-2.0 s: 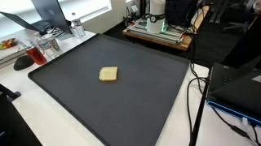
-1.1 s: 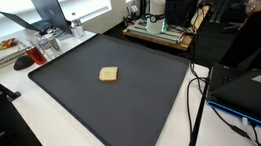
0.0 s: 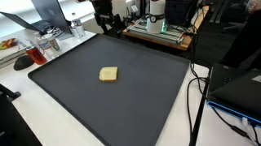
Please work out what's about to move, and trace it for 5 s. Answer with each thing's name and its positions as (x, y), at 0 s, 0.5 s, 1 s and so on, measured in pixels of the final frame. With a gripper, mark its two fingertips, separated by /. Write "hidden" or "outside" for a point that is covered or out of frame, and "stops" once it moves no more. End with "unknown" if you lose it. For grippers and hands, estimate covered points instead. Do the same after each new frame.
gripper: (107, 33)/(118, 37) (107, 37)/(118, 41) (113, 51)/(123, 56) (117, 58)/(126, 63) (113, 62)/(121, 67) (111, 65)/(119, 71) (109, 67)/(117, 73) (110, 70)/(114, 73) (111, 72)/(112, 72) (113, 72)/(114, 73) (116, 72)/(117, 73)

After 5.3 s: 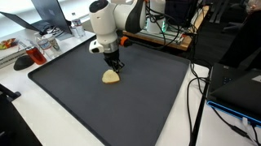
slice of white bread: (111, 76) (114, 73) (115, 72) (114, 73) (114, 73) (113, 74) stops
gripper: (116, 72)/(117, 73) (117, 69)/(119, 69) (116, 65)/(117, 65) (113, 66)/(114, 66) (112, 67)/(115, 67) (110, 67)/(121, 66) (111, 63)/(126, 63) (110, 61)/(125, 62) (109, 61)/(124, 62) (109, 61)/(124, 62) (106, 57)/(121, 60)

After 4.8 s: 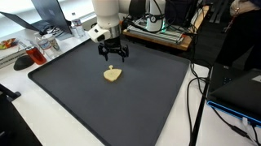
gripper: (108, 60)/(123, 61) (108, 56)/(123, 60) (113, 55)/(129, 60) (112, 57)/(129, 64) (110, 63)/(124, 74) (110, 68)/(123, 79) (121, 75)/(136, 84) (125, 68)/(141, 76) (121, 54)/(136, 61) (110, 44)/(125, 48) (110, 44)/(125, 47)

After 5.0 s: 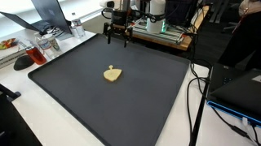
gripper: (110, 44)/(125, 47) (110, 44)/(124, 46) (102, 34)/(116, 33) (92, 29)/(105, 26) (86, 38)/(97, 34) (84, 46)/(95, 43) (84, 51)/(94, 50) (87, 56)/(99, 58) (92, 63)/(106, 68) (96, 69)/(111, 76) (104, 68)/(118, 76)

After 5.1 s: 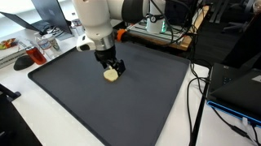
gripper: (106, 68)/(119, 75) (111, 65)/(121, 72) (112, 64)/(122, 71) (115, 65)/(122, 74) (118, 67)/(123, 77) (115, 67)/(119, 77) (115, 70)/(118, 78) (115, 74)/(116, 77) stops

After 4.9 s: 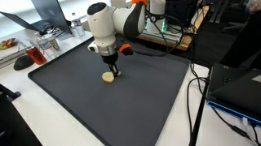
gripper: (115, 75)/(115, 76) (115, 75)/(115, 76) (115, 75)/(116, 76) (113, 71)/(118, 78) (118, 65)/(126, 75) (113, 58)/(122, 68) (114, 52)/(125, 63) (113, 55)/(126, 66) (110, 63)/(124, 73) (109, 69)/(124, 79) (113, 70)/(128, 80)

